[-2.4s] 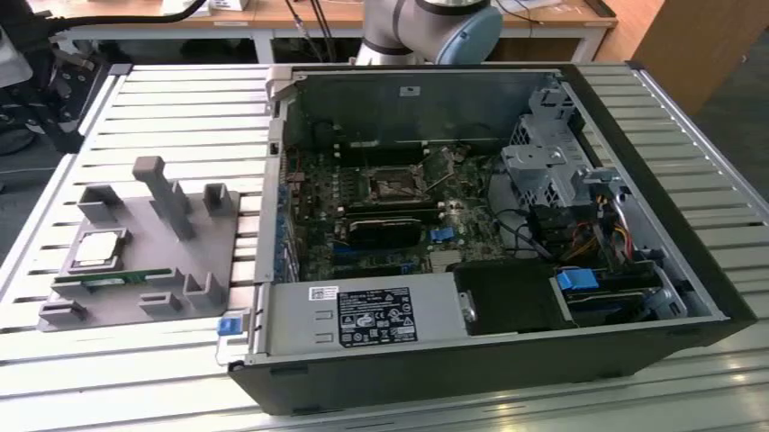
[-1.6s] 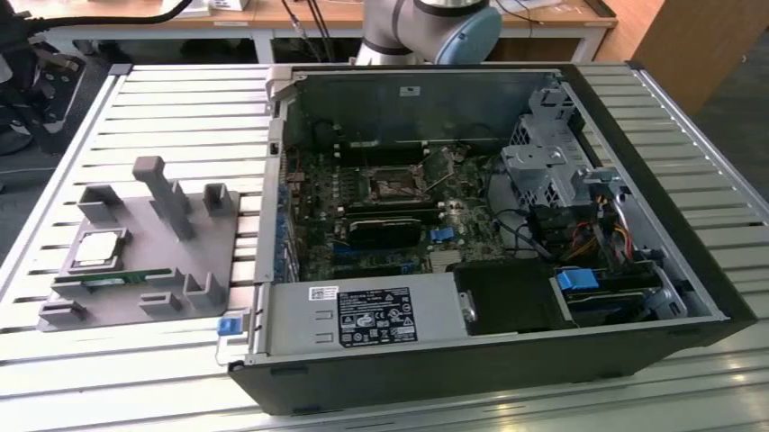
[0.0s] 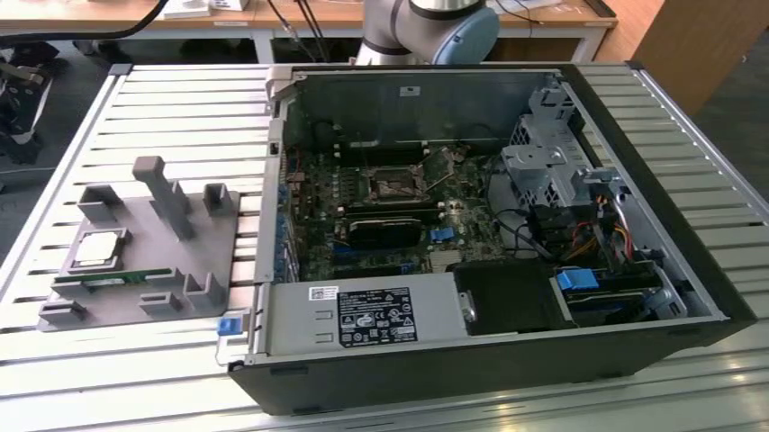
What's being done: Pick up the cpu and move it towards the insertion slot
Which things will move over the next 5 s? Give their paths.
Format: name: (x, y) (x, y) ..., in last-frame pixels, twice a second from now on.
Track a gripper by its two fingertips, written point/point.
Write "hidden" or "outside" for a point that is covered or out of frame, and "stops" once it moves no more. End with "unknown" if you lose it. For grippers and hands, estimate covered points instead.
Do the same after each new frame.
black two-finger gripper: (0, 162)/(29, 161) (0, 165)/(31, 164) (0, 168)/(33, 166) (0, 171)/(35, 169) (0, 175)/(39, 172) (0, 178)/(50, 175) (0, 181)/(61, 178) (10, 186)/(73, 183) (16, 191)/(79, 187) (20, 196)/(82, 192) (23, 200)/(84, 196)

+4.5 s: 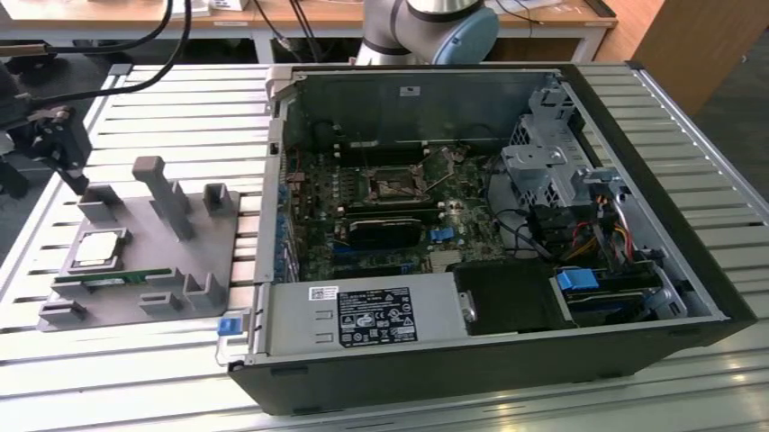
black two-finger gripper: (20, 196)/(82, 192) (23, 200)/(84, 196) (26, 205)/(87, 201) (29, 210)/(90, 205) (32, 215)/(93, 210) (33, 217)/(94, 213) (35, 221)/(96, 216) (36, 225)/(98, 220) (39, 228)/(100, 223) (42, 231)/(102, 227) (45, 235)/(105, 230)

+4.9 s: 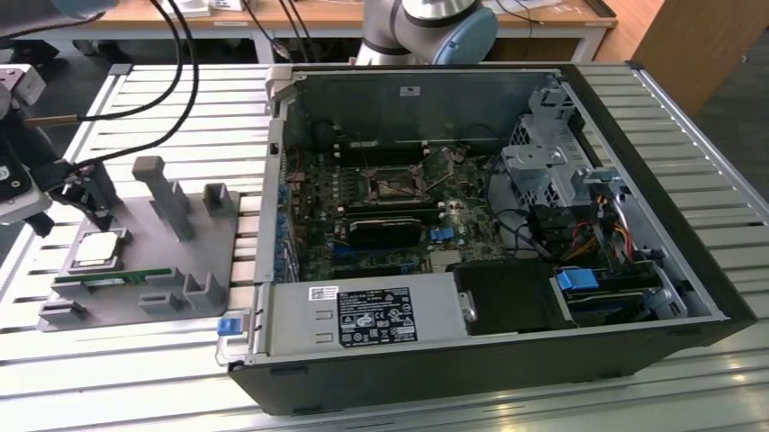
black two-finger gripper: (44, 234)/(105, 229) (49, 239)/(109, 234) (52, 243)/(112, 237) (55, 246)/(115, 241) (58, 249)/(118, 244) (61, 252)/(120, 247) (64, 254)/(122, 249) (66, 256)/(123, 251) stops

